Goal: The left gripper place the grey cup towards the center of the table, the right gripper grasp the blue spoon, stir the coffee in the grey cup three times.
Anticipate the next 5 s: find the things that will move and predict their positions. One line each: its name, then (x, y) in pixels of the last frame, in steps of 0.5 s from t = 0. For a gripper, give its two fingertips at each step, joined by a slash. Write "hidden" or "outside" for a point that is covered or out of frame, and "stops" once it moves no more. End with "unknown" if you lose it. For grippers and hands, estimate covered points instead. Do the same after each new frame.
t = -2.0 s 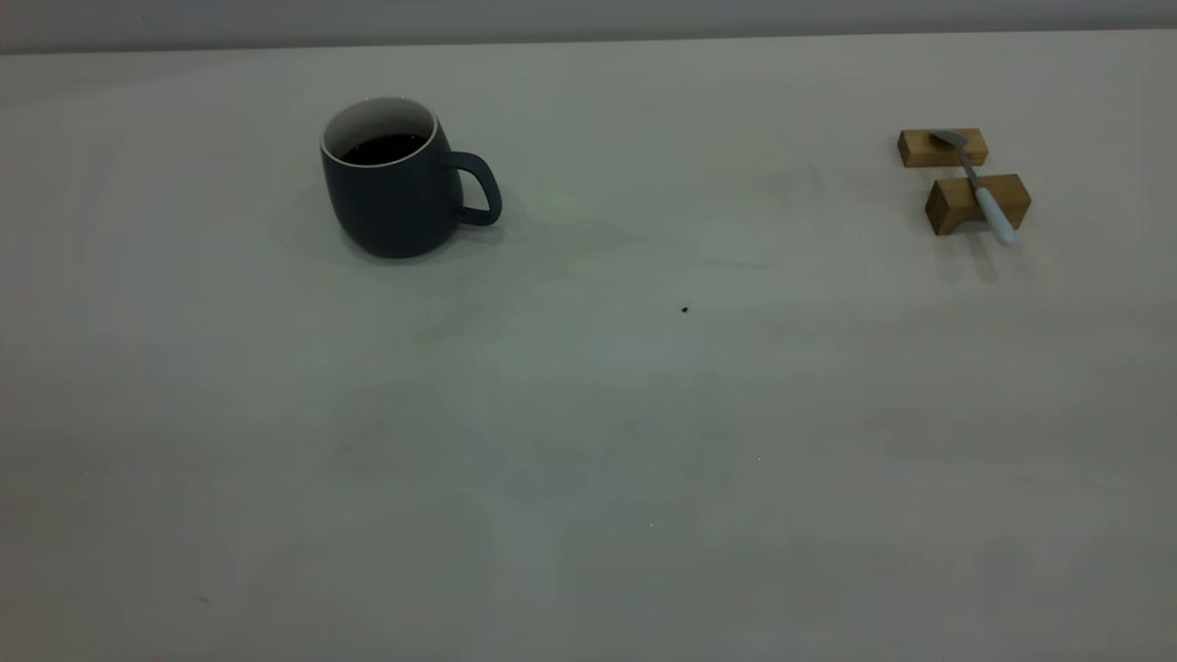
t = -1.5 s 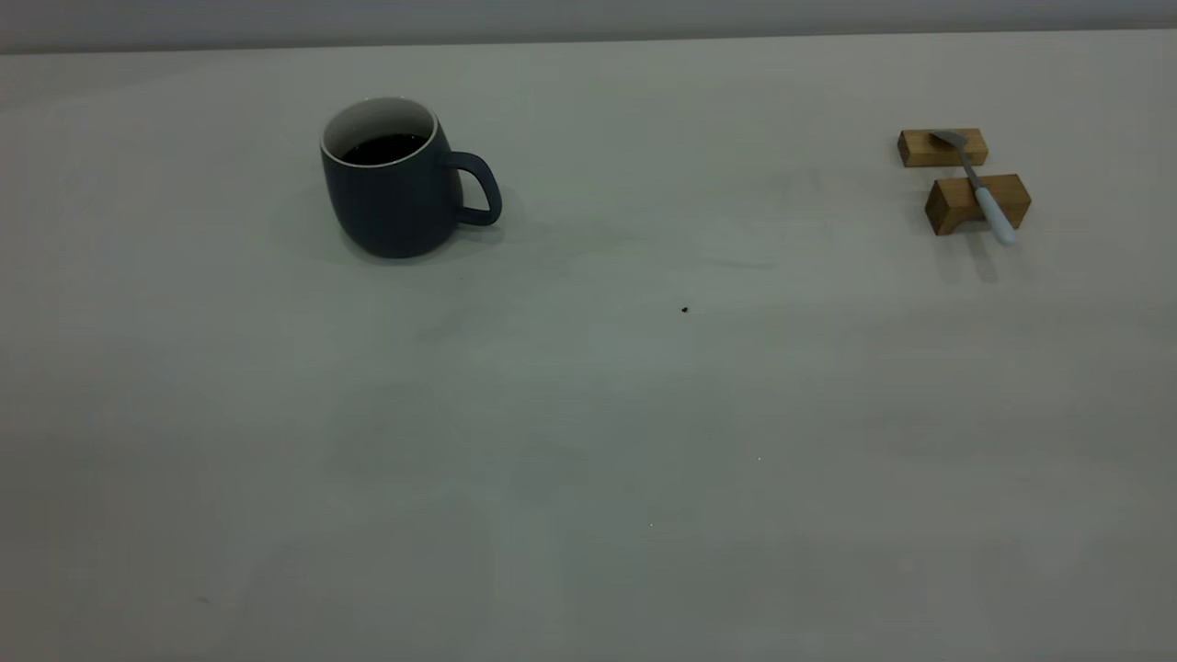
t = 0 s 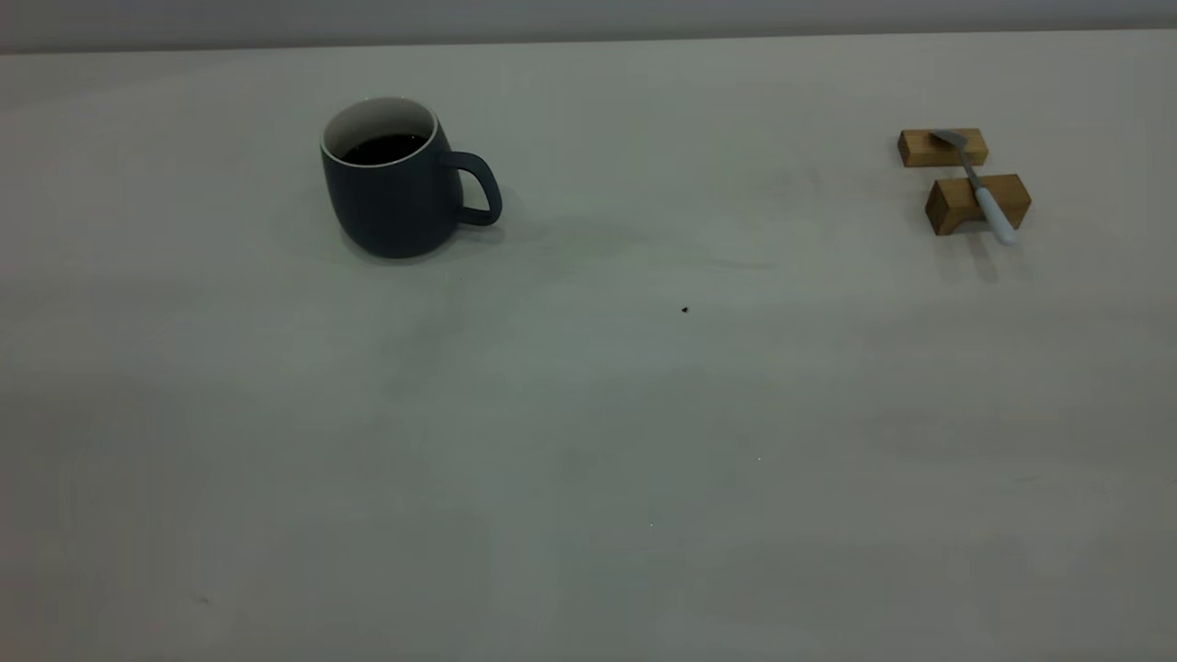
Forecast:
grey cup of coffee: (403, 178) (403, 178) (403, 178) (403, 178) (403, 178) (461, 176) (593, 183) (718, 186) stops
robot's left gripper: outside outside outside (179, 89)/(211, 137) (281, 124)/(286, 179) (368, 129)/(368, 185) (507, 133)/(510, 193) (643, 139)/(652, 200) (503, 52)/(519, 104) outside outside

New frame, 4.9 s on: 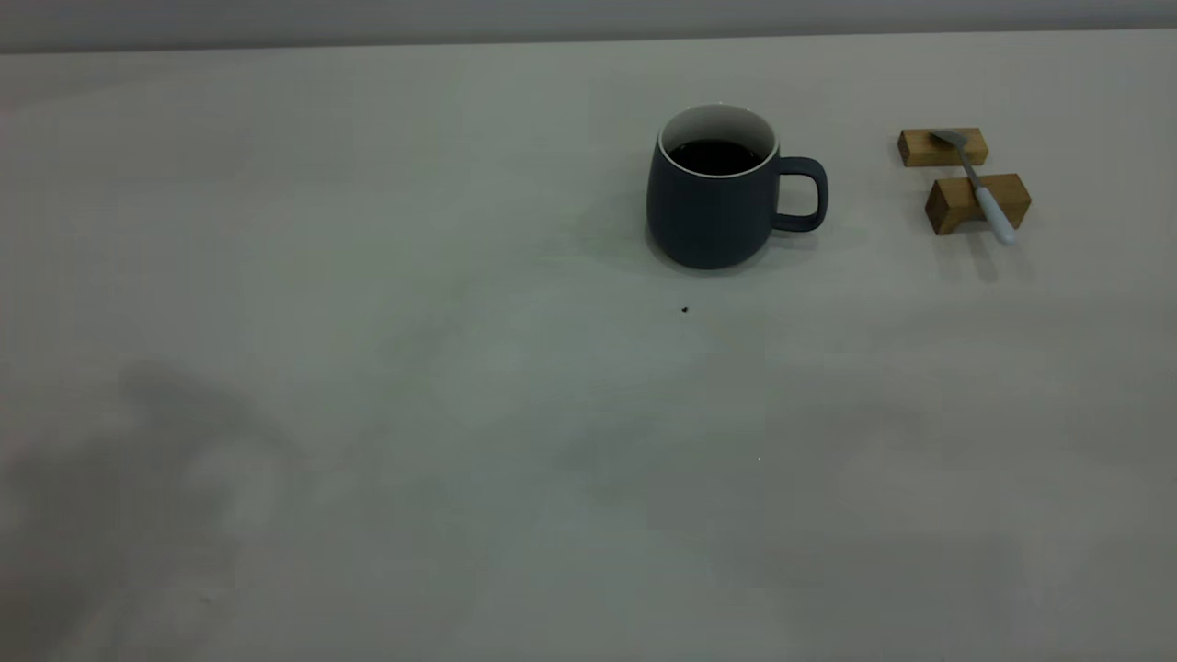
robot's right gripper: outside outside outside outside outside outside outside (1097, 59)/outside (980, 156)/(1057, 154) (965, 205)/(1038, 200) (951, 248)/(1021, 243)

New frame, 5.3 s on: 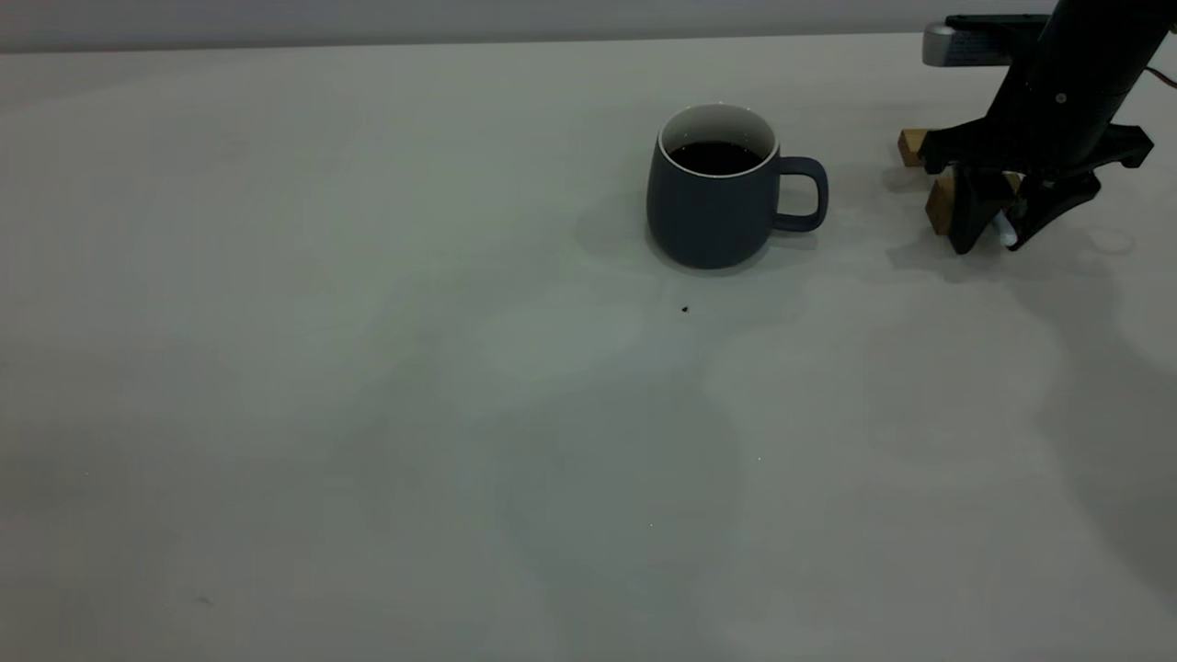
blue-handled spoon: (978, 186) (978, 101) (881, 18) (800, 4) (774, 5) (745, 54) (724, 108) (734, 122) (752, 123) (724, 112) (736, 121)
robot's right gripper: (960, 242)/(1007, 238) (1000, 175)/(1015, 174) (817, 64)/(829, 77) outside outside outside (698, 69)/(697, 79) (667, 45)/(664, 55) (717, 76)/(717, 88) (661, 63)/(660, 75) (720, 57)/(719, 70)

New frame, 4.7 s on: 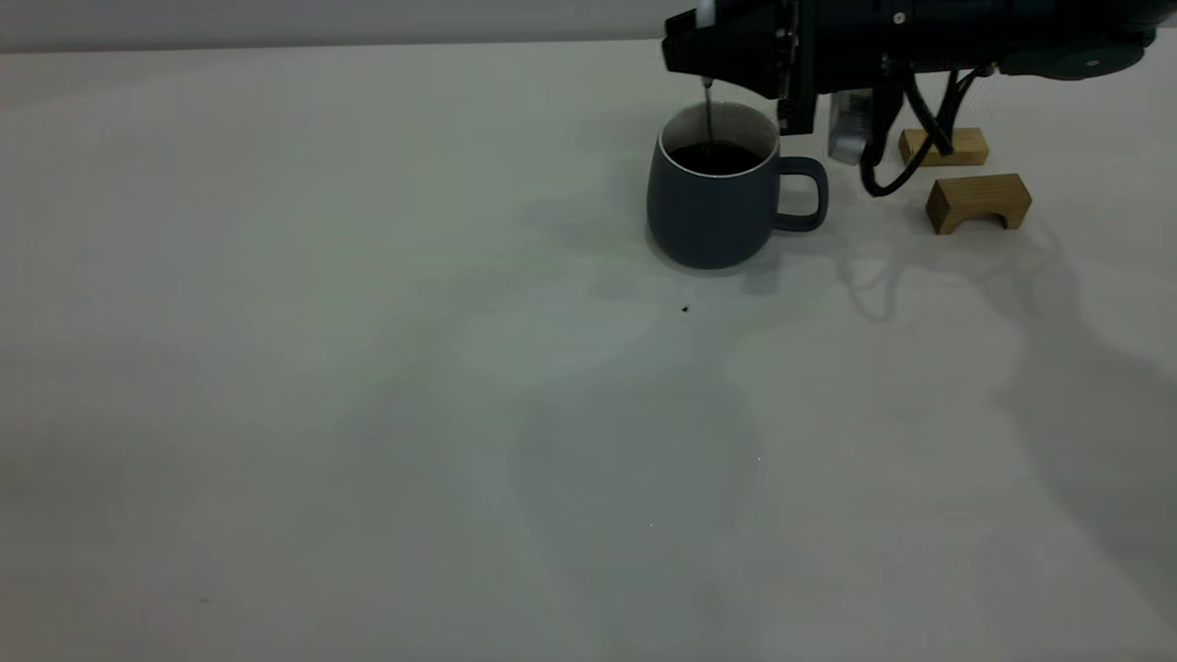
blue-handled spoon: (708, 94) (754, 139) (714, 109) (753, 116) (753, 146) (728, 167) (709, 159) stops
robot's right gripper: (677, 40)/(674, 52) (723, 95)/(723, 108) (661, 48)/(659, 61) (723, 61)/(721, 74) (727, 115)/(729, 128) (728, 120)/(740, 170) (810, 99)/(887, 170) outside outside outside outside

